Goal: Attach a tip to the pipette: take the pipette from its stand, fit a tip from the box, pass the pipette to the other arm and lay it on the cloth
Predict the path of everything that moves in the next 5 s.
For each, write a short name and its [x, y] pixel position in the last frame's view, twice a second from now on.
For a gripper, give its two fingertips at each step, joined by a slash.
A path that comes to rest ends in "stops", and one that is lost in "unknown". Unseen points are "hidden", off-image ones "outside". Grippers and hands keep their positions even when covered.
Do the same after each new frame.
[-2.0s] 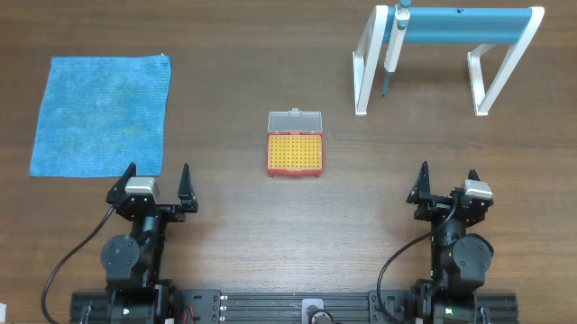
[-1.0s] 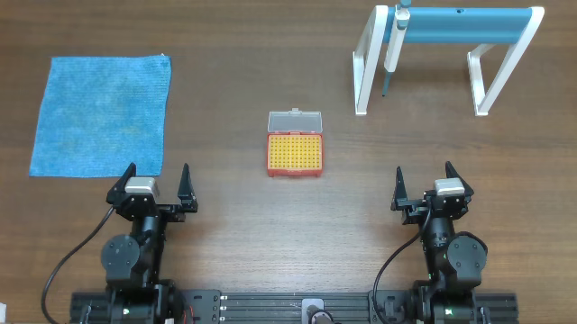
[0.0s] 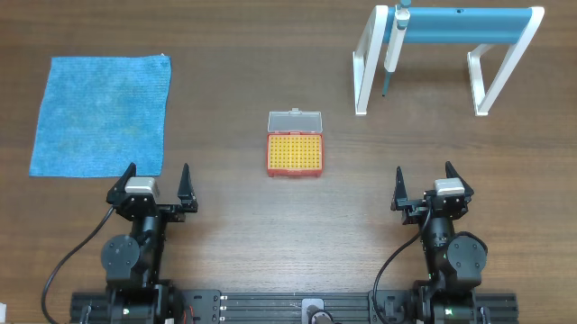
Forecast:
white and blue pipette: [395, 45] [395, 45] [395, 45] [395, 45] [395, 45] [395, 45] [395, 45] [396, 44] [398, 44] [402, 43] [407, 42]
right gripper: [398, 166]/[448, 161] [397, 157]/[447, 152] [392, 115]/[441, 108] [391, 73]/[440, 69] [387, 60]/[435, 56] [381, 53]/[428, 49] [384, 49]/[430, 47] [383, 46]/[429, 45] [386, 42]/[430, 42] [390, 41]/[428, 42] [393, 41]/[425, 42]

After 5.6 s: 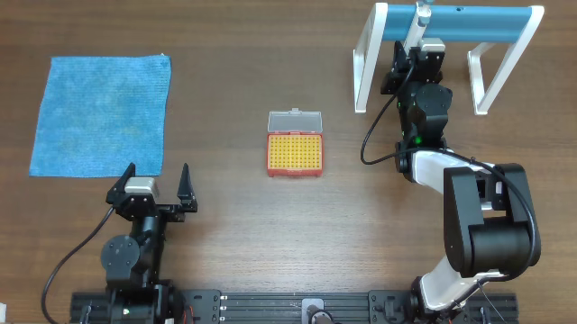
white and blue pipette: [412, 41] [413, 40] [408, 41] [343, 99] [299, 154] [298, 134] [296, 116] [291, 114] stops
right gripper: [398, 40]/[421, 42] [398, 40]/[422, 41] [393, 40]/[417, 41] [323, 93]/[348, 95] [290, 151]/[296, 129] [279, 128]/[298, 118] [275, 112]/[302, 111] [273, 112]/[297, 110] [272, 112]/[295, 109] stops

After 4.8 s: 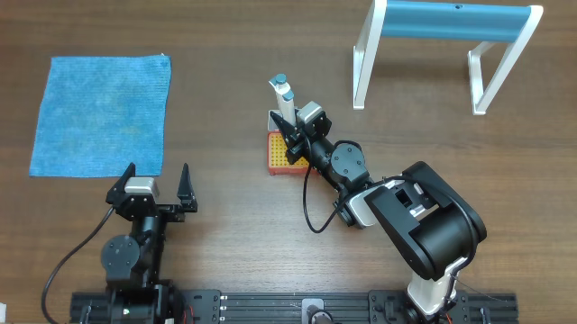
white and blue pipette: [288, 112] [288, 113] [288, 114] [289, 115] [289, 114] [291, 109] [278, 126] [278, 136] [280, 141] [275, 153] [269, 166]
yellow pipette tip: hidden hidden hidden hidden hidden hidden [295, 180] [299, 197] [294, 213] [290, 231] [293, 245]
left gripper: [133, 163]/[186, 163] [133, 163]/[186, 163] [133, 163]/[186, 163] [133, 163]/[186, 163] [133, 163]/[186, 163] [133, 163]/[186, 163] [133, 163]/[186, 163] [133, 163]/[186, 163] [160, 163]/[201, 168] [199, 169]/[209, 176] [223, 162]/[216, 174]
right gripper: [270, 112]/[293, 107] [270, 112]/[293, 108] [271, 113]/[293, 109] [271, 113]/[294, 109] [271, 110]/[294, 107] [269, 101]/[295, 100] [258, 129]/[283, 120] [259, 146]/[280, 134] [259, 152]/[275, 144] [254, 164]/[267, 157] [249, 180]/[259, 171]

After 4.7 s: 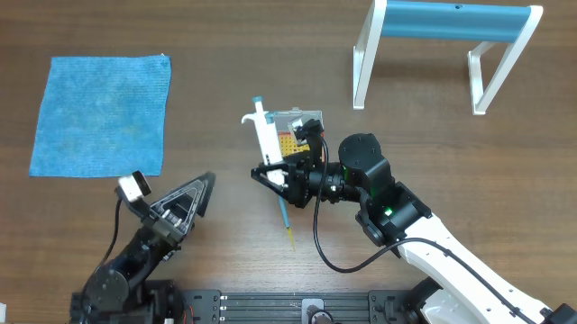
white and blue pipette: [271, 160] [267, 167] [266, 166] [264, 170] [265, 170] [265, 172] [262, 169] [257, 164] [258, 153] [207, 136] [123, 71]
yellow pipette tip: [291, 238] [292, 246] [291, 246] [292, 249] [293, 250] [291, 251] [290, 246] [290, 235] [298, 222] [255, 202] [165, 143]
left gripper: [214, 173]/[206, 179] [229, 155]/[222, 167] [242, 140]/[239, 149] [251, 138]/[261, 147] [255, 136]/[265, 141] [259, 138]/[268, 139] [256, 135]/[264, 135] [251, 130]/[257, 130] [250, 121]/[256, 119] [196, 103]/[202, 102] [118, 44]/[124, 41]
right gripper: [251, 173]/[262, 164] [247, 182]/[257, 172] [245, 182]/[253, 171] [243, 188]/[252, 177] [244, 189]/[252, 177] [246, 196]/[263, 175] [281, 181]/[299, 159] [338, 150]/[344, 134] [377, 163]/[372, 140] [419, 155]/[442, 136] [417, 167]/[454, 138]

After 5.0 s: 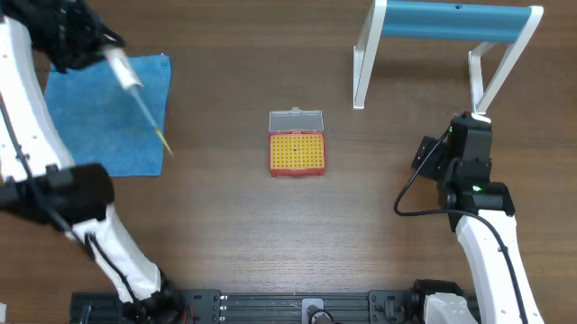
white and blue pipette: [123, 71] [92, 86] [83, 105] [97, 99] [99, 104] [102, 108] [101, 111] stops
left gripper: [118, 44]/[124, 41] [84, 63]/[94, 60] [76, 81]/[90, 79] [95, 77]/[111, 77] [96, 82]/[113, 82] [97, 86]/[114, 87] [94, 93]/[119, 94] [81, 78]/[118, 80] [74, 70]/[113, 70] [84, 127]/[123, 122] [94, 183]/[133, 175]
right gripper: [417, 167]/[454, 138] [419, 171]/[460, 139] [422, 171]/[460, 140] [422, 171]/[460, 140] [422, 171]/[460, 140] [422, 171]/[460, 140] [422, 171]/[460, 140] [422, 171]/[460, 140] [419, 174]/[458, 148] [411, 181]/[453, 166] [403, 189]/[448, 184]

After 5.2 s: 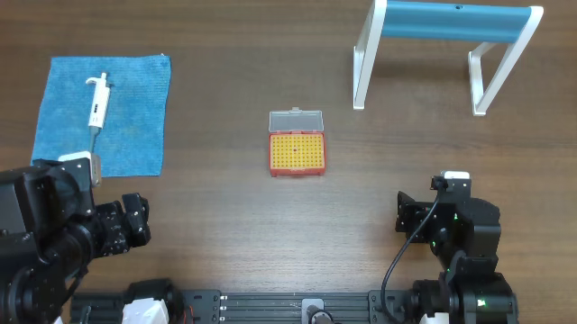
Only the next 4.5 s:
left gripper: [97, 206]/[137, 196] [101, 162]/[153, 159] [113, 143]/[169, 145] [126, 154]/[178, 156] [130, 160]/[179, 159] [133, 164]/[179, 162] stops
right gripper: [399, 192]/[446, 192] [399, 192]/[446, 192] [399, 192]/[446, 192] [399, 192]/[446, 192] [399, 192]/[446, 192] [399, 192]/[446, 192] [401, 181]/[448, 180] [406, 152]/[452, 150] [404, 161]/[448, 159] [403, 164]/[446, 163]

